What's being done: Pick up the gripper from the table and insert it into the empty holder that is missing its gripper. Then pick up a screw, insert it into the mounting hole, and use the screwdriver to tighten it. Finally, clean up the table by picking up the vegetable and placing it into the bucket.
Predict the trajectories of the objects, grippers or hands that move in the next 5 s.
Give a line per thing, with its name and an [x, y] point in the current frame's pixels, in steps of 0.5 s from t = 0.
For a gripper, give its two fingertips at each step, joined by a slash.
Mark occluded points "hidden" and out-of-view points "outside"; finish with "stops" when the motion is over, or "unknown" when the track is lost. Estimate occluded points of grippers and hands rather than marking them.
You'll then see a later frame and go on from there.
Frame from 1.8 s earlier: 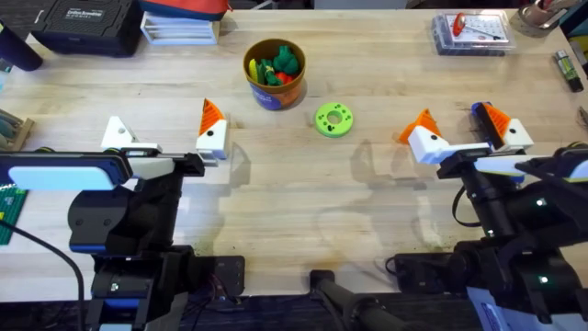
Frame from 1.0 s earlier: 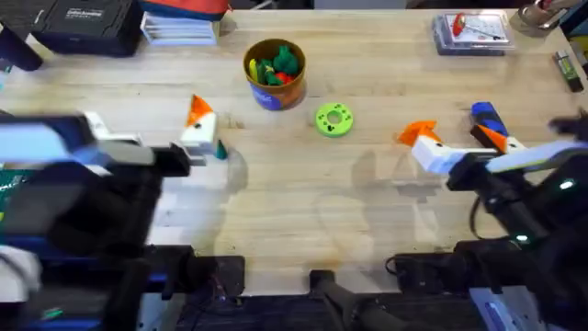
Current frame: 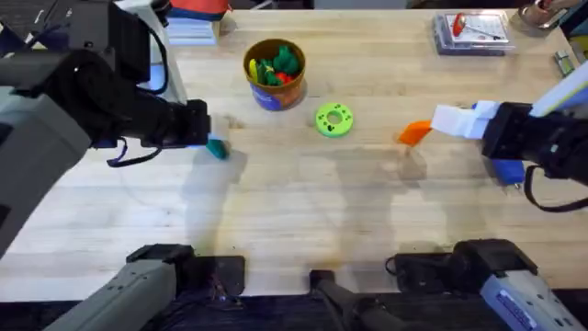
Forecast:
left gripper: [179, 92]/[220, 133] [187, 40]/[279, 73] [183, 47]/[286, 81] [177, 68]/[281, 107] [175, 88]/[278, 129] [188, 99]/[281, 134] [201, 111]/[283, 140] [211, 118]/[285, 143] [239, 131]/[303, 179] [242, 133]/[305, 183] [243, 133]/[305, 184]
right gripper: [435, 127]/[472, 118] [431, 154]/[465, 141] [429, 165]/[463, 149] [429, 170]/[463, 154] [428, 175]/[462, 158] [428, 175]/[462, 158] [428, 175]/[462, 158] [428, 175]/[462, 158] [428, 175]/[462, 158] [429, 159]/[462, 146] [422, 140]/[455, 132]

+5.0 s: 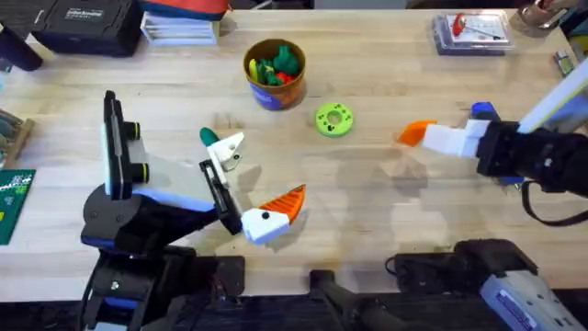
orange gripper finger: [416, 132] [416, 132] [416, 132] [416, 131] [396, 112] [333, 119] [278, 141] [255, 146] [243, 145] [235, 143] [234, 143]
left gripper: [243, 133]/[305, 184] [243, 133]/[305, 184] [243, 133]/[305, 184] [243, 133]/[305, 184] [243, 133]/[305, 184] [243, 133]/[305, 184] [243, 133]/[305, 184] [238, 131]/[302, 178] [232, 128]/[297, 170] [227, 127]/[293, 164] [227, 128]/[293, 163]
right gripper: [422, 140]/[455, 132] [407, 139]/[437, 133] [409, 140]/[433, 130] [410, 139]/[426, 128] [391, 110]/[396, 113] [333, 114]/[337, 124] [280, 137]/[285, 147] [258, 141]/[264, 151] [244, 139]/[250, 150] [232, 136]/[239, 147] [231, 135]/[238, 146]

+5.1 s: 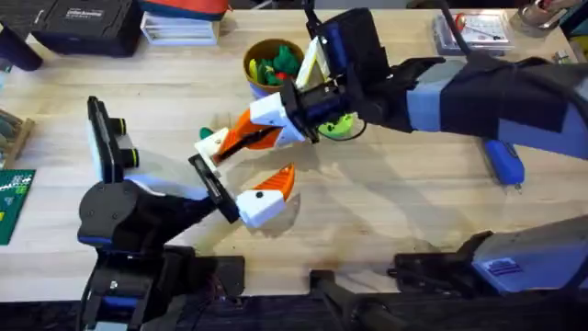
orange gripper finger: [234, 143] [236, 143] [240, 146] [244, 148] [247, 150] [250, 151] stops
left gripper: [227, 128]/[293, 163] [228, 128]/[294, 165] [254, 134]/[299, 172] [271, 139]/[302, 178] [275, 143]/[304, 181] [278, 146]/[305, 186] [280, 149]/[307, 191] stops
right gripper: [231, 135]/[238, 146] [231, 133]/[244, 146] [232, 129]/[251, 148] [240, 117]/[263, 140] [256, 91]/[284, 114] [285, 106]/[312, 115] [318, 130]/[341, 122] [323, 131]/[337, 124] [327, 130]/[334, 125] [320, 122]/[324, 119] [275, 108]/[280, 105]

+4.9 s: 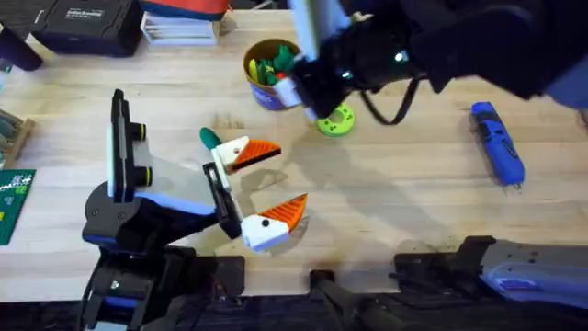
orange gripper finger: [253, 154] [253, 154] [253, 154] [253, 154] [253, 155] [253, 156] [253, 156] [253, 155] [254, 154] [254, 154] [265, 170]
small black screw: hidden hidden hidden hidden hidden hidden hidden [238, 152] [238, 152] [238, 152] [244, 169]
left gripper: [281, 150]/[307, 193] [281, 150]/[308, 193] [281, 151]/[308, 194] [281, 152]/[308, 195] [281, 152]/[308, 195] [283, 154]/[308, 197] [282, 153]/[308, 197] [283, 152]/[308, 197] [283, 152]/[308, 198] [283, 152]/[308, 198] [292, 167]/[299, 180]
right gripper: [288, 103]/[292, 100] [227, 128]/[231, 125] [231, 139]/[236, 136] [234, 147]/[239, 145] [234, 150]/[239, 147] [235, 153]/[240, 150] [230, 165]/[248, 146] [257, 160]/[290, 125] [314, 156]/[354, 113] [343, 193]/[371, 142] [345, 221]/[361, 162]

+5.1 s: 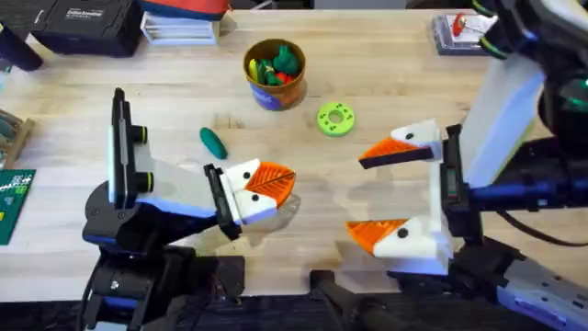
blue electric screwdriver: hidden hidden hidden [498, 144] [498, 144] [498, 144] [496, 144] [494, 144] [508, 100] [475, 58] [372, 51]
right gripper: [345, 223]/[359, 163] [352, 186]/[379, 138] [412, 151]/[440, 121] [471, 116]/[501, 105] [465, 139]/[497, 123] [454, 144]/[495, 121] [462, 137]/[494, 121] [470, 130]/[493, 120] [491, 81]/[515, 73] [467, 30]/[493, 22] [362, 7]/[389, 2]

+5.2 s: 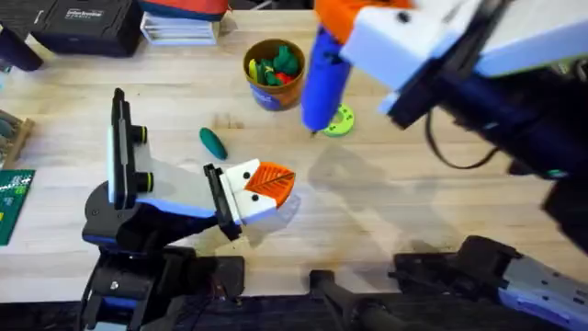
blue electric screwdriver: [332, 51] [235, 74] [217, 85] [212, 84] [210, 81] [214, 95] [215, 97] [216, 99] [211, 76] [281, 48] [379, 32]
right gripper: [317, 3]/[345, 0] [201, 44]/[240, 17] [185, 72]/[221, 35] [179, 77]/[215, 36] [175, 74]/[213, 33] [182, 86]/[218, 45] [184, 89]/[219, 47] [185, 91]/[220, 50] [178, 72]/[217, 28] [251, 42]/[287, 9] [354, 18]/[382, 5]

